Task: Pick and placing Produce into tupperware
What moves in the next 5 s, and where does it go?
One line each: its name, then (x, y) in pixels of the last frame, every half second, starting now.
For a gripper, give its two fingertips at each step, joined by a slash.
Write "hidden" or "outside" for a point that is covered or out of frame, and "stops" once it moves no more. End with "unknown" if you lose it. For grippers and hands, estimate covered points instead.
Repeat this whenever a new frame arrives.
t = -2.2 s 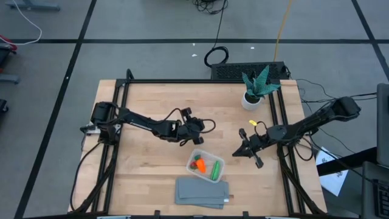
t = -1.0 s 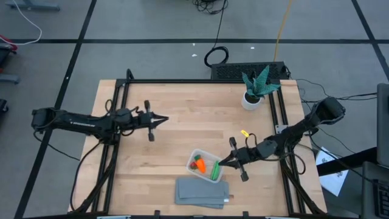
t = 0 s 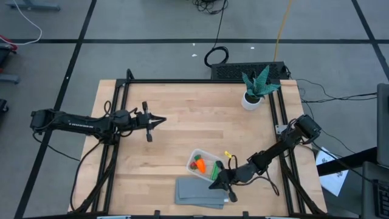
clear plastic container: (205, 165) (205, 165) (205, 165) (205, 165) (205, 165) (205, 165) (205, 165) (205, 164) (203, 160) (201, 157) (201, 155)
orange toy carrot: (200, 164) (200, 164) (200, 164) (200, 164) (200, 164) (200, 164) (200, 164) (199, 162) (197, 159) (195, 156) (194, 155)
red toy strawberry: (194, 165) (194, 165) (194, 165) (194, 165) (194, 165) (194, 165) (194, 165) (193, 164) (191, 162) (190, 160) (189, 159)
green toy cucumber: (215, 170) (215, 170) (215, 170) (215, 170) (215, 170) (215, 170) (215, 170) (215, 168) (214, 163) (212, 159) (211, 157)
robot's right gripper: (209, 188)/(209, 188) (209, 173)/(209, 173) (211, 164)/(211, 164) (212, 178)/(212, 178) (213, 185)/(213, 185) (213, 188)/(213, 188) (215, 189)/(215, 189) (215, 183)/(215, 183) (213, 178)/(213, 178) (213, 170)/(213, 170) (211, 177)/(211, 177)

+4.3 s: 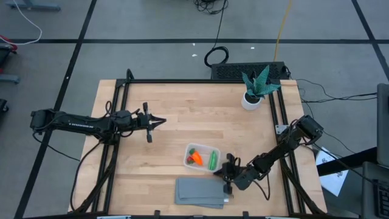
green toy cucumber: (213, 160) (212, 158) (211, 156) (211, 155) stops
robot's left gripper: (167, 120)/(167, 121) (167, 120)/(167, 121) (167, 120)/(167, 121) (167, 120)/(167, 121) (167, 120)/(167, 121) (167, 125)/(167, 126) (163, 126)/(163, 127) (161, 132)/(161, 132) (160, 131)/(160, 131) (155, 126)/(155, 126) (157, 129)/(157, 129)
robot's right gripper: (213, 173)/(213, 173) (212, 171)/(212, 171) (209, 174)/(209, 174) (210, 171)/(210, 171) (209, 166)/(209, 166) (209, 168)/(209, 168) (216, 157)/(216, 157) (226, 140)/(226, 140) (227, 127)/(227, 127) (238, 119)/(238, 119) (237, 120)/(237, 120)

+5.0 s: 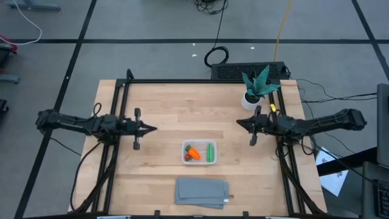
robot's left gripper: (157, 129)/(157, 129) (161, 137)/(161, 137) (164, 142)/(164, 142) (170, 147)/(170, 147) (172, 149)/(172, 149) (166, 132)/(166, 132) (157, 130)/(157, 131) (153, 130)/(153, 130) (149, 132)/(149, 132) (151, 126)/(151, 126) (152, 128)/(152, 129)
robot's right gripper: (237, 120)/(237, 120) (232, 133)/(232, 133) (226, 138)/(226, 138) (223, 143)/(223, 143) (222, 143)/(222, 143) (228, 126)/(228, 126) (238, 124)/(238, 124) (240, 129)/(240, 129) (244, 128)/(244, 128) stops

